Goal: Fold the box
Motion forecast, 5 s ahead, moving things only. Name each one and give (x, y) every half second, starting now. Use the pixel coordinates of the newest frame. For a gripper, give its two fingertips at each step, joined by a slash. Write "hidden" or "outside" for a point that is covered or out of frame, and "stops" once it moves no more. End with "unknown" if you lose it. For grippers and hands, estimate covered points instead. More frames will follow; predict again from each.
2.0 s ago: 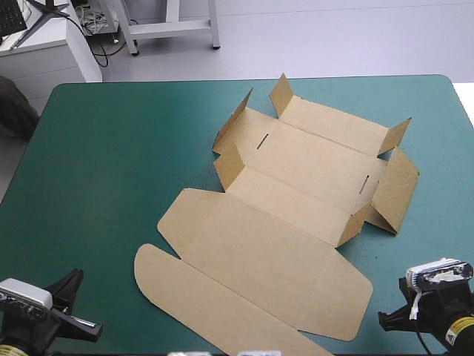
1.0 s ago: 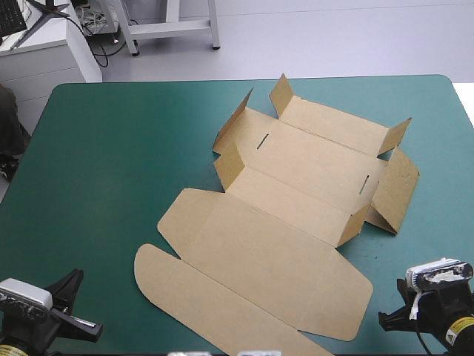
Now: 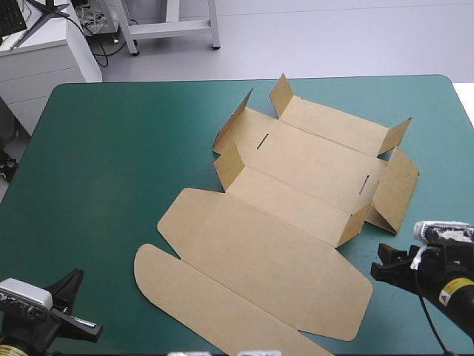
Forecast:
brown cardboard box: (281, 220) (281, 220) (281, 220) (280, 223) (277, 228) (288, 221) (272, 211) (243, 235) (247, 242) (251, 242) (251, 242)
right gripper: (381, 245)/(413, 244) (351, 224)/(377, 226) (347, 220)/(360, 222) (351, 221)/(355, 222) (347, 217)/(352, 217) (333, 173)/(337, 171) (302, 156)/(305, 153) (262, 168)/(264, 164) (256, 173)/(256, 169) (253, 165)/(255, 154) (285, 162)/(295, 147)

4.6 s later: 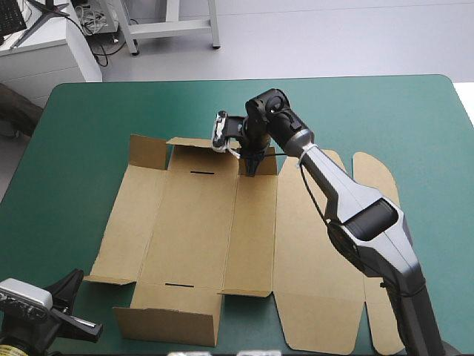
left gripper: (76, 270)/(82, 272) (76, 270)/(82, 272) (76, 270)/(82, 272) (76, 270)/(82, 272) (74, 269)/(88, 274) (73, 260)/(99, 268) (77, 239)/(110, 248) (95, 206)/(127, 215) (99, 199)/(121, 207) (102, 216)/(118, 219) (111, 232)/(124, 229)
right gripper: (252, 162)/(254, 150) (296, 162)/(308, 147) (341, 161)/(363, 144) (377, 197)/(405, 180) (385, 262)/(409, 251) (378, 275)/(393, 269) (376, 274)/(385, 271) (374, 275)/(379, 272) stops

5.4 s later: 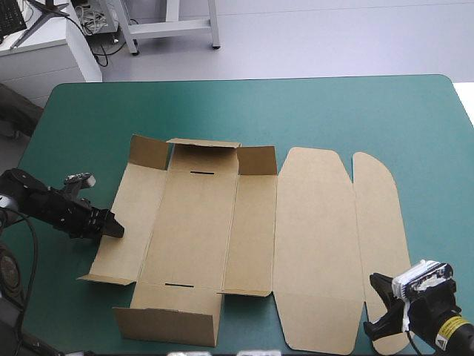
brown cardboard box: (251, 242) (251, 242) (257, 242) (255, 237) (261, 235) (246, 251) (245, 251) (244, 250) (242, 249) (239, 250) (238, 250)
left gripper: (111, 236)/(124, 232) (125, 237)/(138, 230) (143, 238)/(146, 236) (147, 195)/(150, 194) (189, 141)/(190, 144) (226, 154)/(226, 157) (223, 156)/(223, 159) (219, 158)/(219, 161) (220, 157)/(220, 160) (215, 157)/(215, 160) (215, 158)/(215, 161)
right gripper: (371, 277)/(376, 274) (371, 277)/(376, 274) (371, 277)/(376, 274) (371, 277)/(376, 274) (370, 277)/(376, 274) (370, 277)/(375, 274) (370, 277)/(375, 274) (370, 277)/(375, 274) (369, 278)/(375, 274) (366, 277)/(385, 268) (378, 250)/(405, 244)

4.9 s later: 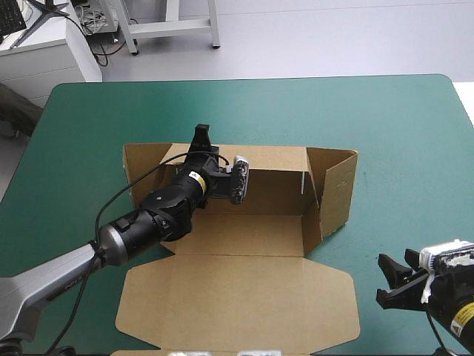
brown cardboard box: (238, 250) (237, 252) (236, 253) (236, 254) (234, 254) (230, 255) (227, 255) (227, 253) (228, 251) (231, 251) (234, 251)
left gripper: (215, 157)/(215, 160) (214, 160)/(214, 163) (214, 163)/(214, 166) (214, 164)/(214, 167) (212, 161)/(212, 164) (212, 161)/(212, 164) (212, 161)/(212, 164) (211, 161)/(211, 164) (211, 161)/(211, 164) (209, 160)/(209, 168) (208, 159)/(208, 174)
right gripper: (380, 256)/(407, 250) (365, 201)/(389, 196) (349, 145)/(371, 142) (329, 137)/(341, 133) (321, 159)/(327, 157) (315, 189)/(319, 187) (304, 218)/(307, 215) (296, 213)/(299, 209) (289, 203)/(295, 199) (287, 198)/(294, 195) (287, 194)/(295, 191)

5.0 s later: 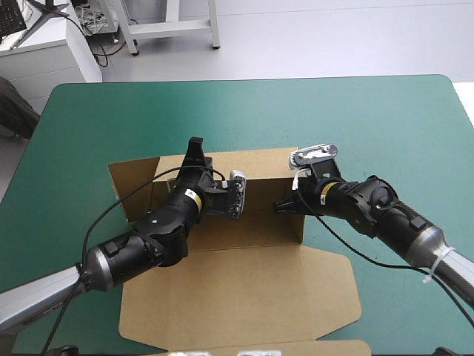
brown cardboard box: (234, 251) (243, 251) (240, 246) (269, 249) (290, 248) stops
left gripper: (207, 159)/(207, 174) (217, 161)/(214, 199) (221, 165)/(218, 204) (155, 131)/(183, 160) (127, 139)/(160, 157) (90, 189)/(125, 200) (90, 206)/(114, 214) (90, 224)/(104, 228) (90, 237)/(96, 238) stops
right gripper: (287, 194)/(295, 191) (286, 176)/(291, 174) (293, 167)/(298, 166) (322, 163)/(328, 162) (338, 160)/(343, 159) (336, 168)/(342, 166) (337, 158)/(347, 156) (338, 149)/(352, 146) (337, 152)/(355, 148) (333, 186)/(354, 181) (334, 189)/(343, 187)

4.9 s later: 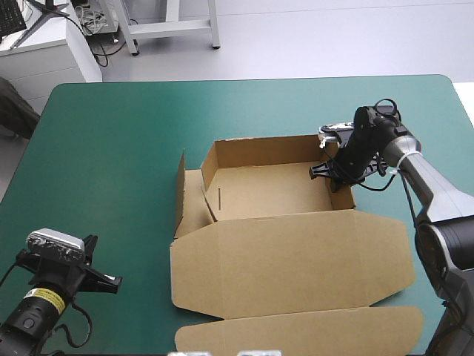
brown cardboard box: (287, 251) (290, 243) (297, 204) (307, 195) (311, 191) (310, 191) (309, 192) (308, 193) (308, 195) stops
left gripper: (90, 237)/(96, 238) (90, 237)/(96, 238) (93, 231)/(99, 233) (89, 220)/(113, 227) (85, 199)/(119, 207) (85, 167)/(113, 170) (107, 151)/(126, 152) (146, 150)/(158, 151) (185, 148)/(189, 151) (200, 137)/(202, 141) (207, 134)/(209, 139)
right gripper: (334, 191)/(343, 188) (336, 177)/(342, 176) (360, 139)/(366, 137) (375, 131)/(381, 130) (382, 128)/(388, 127) (382, 128)/(388, 127) (380, 129)/(386, 127) (378, 130)/(384, 128) stops

